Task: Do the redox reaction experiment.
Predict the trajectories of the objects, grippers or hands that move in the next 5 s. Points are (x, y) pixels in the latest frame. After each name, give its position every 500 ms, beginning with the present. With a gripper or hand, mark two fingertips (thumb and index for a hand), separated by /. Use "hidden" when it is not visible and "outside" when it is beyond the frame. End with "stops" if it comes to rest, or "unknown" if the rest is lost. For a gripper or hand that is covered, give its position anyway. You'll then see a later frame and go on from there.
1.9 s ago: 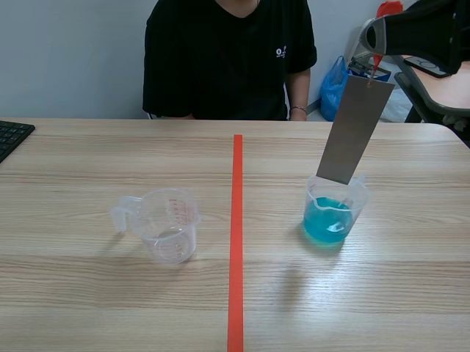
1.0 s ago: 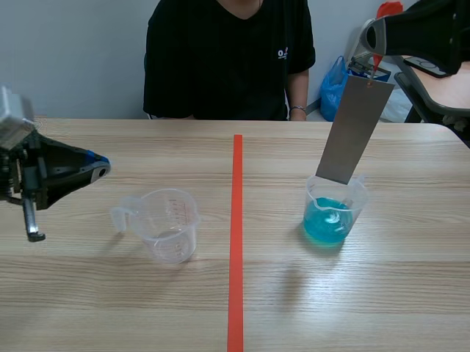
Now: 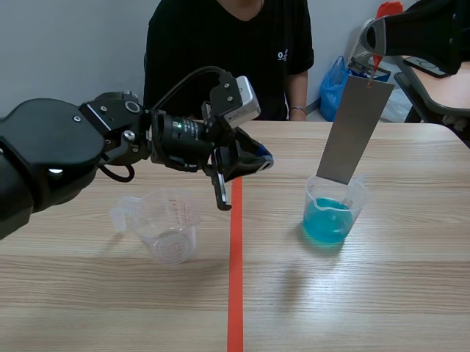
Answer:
metal plate with red tab: (357, 121) (357, 121) (357, 121) (357, 121) (357, 121) (357, 121) (357, 121) (357, 120) (357, 120) (357, 116) (332, 112)
robot's left gripper: (268, 160)/(268, 160) (292, 143)/(292, 143) (291, 152)/(291, 152) (291, 152)/(291, 152) (291, 152)/(291, 152) (231, 162)/(231, 162) (98, 214)/(98, 214) (14, 248)/(14, 248) outside outside outside
robot's right gripper: (368, 33)/(369, 33) (368, 33)/(369, 33) (368, 33)/(369, 33) (368, 33)/(369, 33) (368, 33)/(369, 33) (368, 33)/(369, 33) (368, 33)/(369, 32) (368, 33)/(369, 32) (368, 33)/(369, 32) (368, 32)/(369, 32) (366, 10)/(367, 10)

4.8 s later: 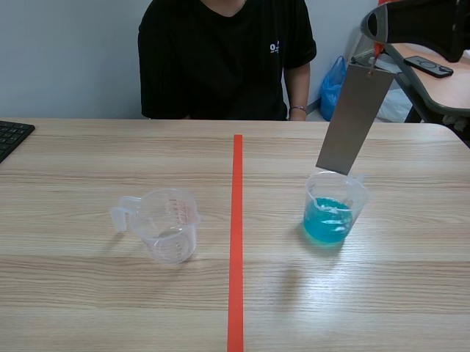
metal plate with red tab: (357, 110) (294, 116) (232, 122) (169, 128) (149, 137) (144, 135) (144, 153) (162, 175) (169, 190) (148, 209) (134, 227)
robot's right gripper: (370, 20)/(371, 20) outside (224, 12)/(225, 12) (140, 39)/(141, 38) (103, 56)/(105, 55) (101, 49)/(102, 48) (105, 76)/(106, 74) (134, 114)/(135, 113) (154, 137)/(155, 136) (114, 186)/(148, 144) (75, 209)/(123, 154)

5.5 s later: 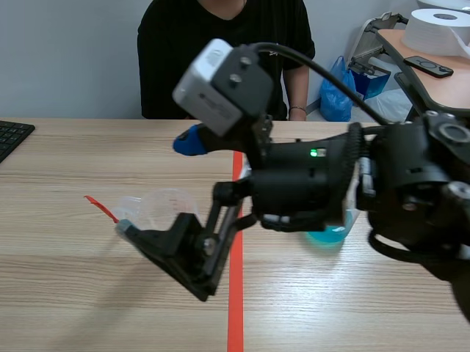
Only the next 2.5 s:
human hand: outside outside outside outside (138, 116)/(128, 126) (31, 132)/(1, 133)
robot's right gripper: (124, 224)/(175, 148) (256, 234)/(302, 160) (318, 242)/(376, 166) (319, 247)/(376, 171) (320, 249)/(377, 173) unknown

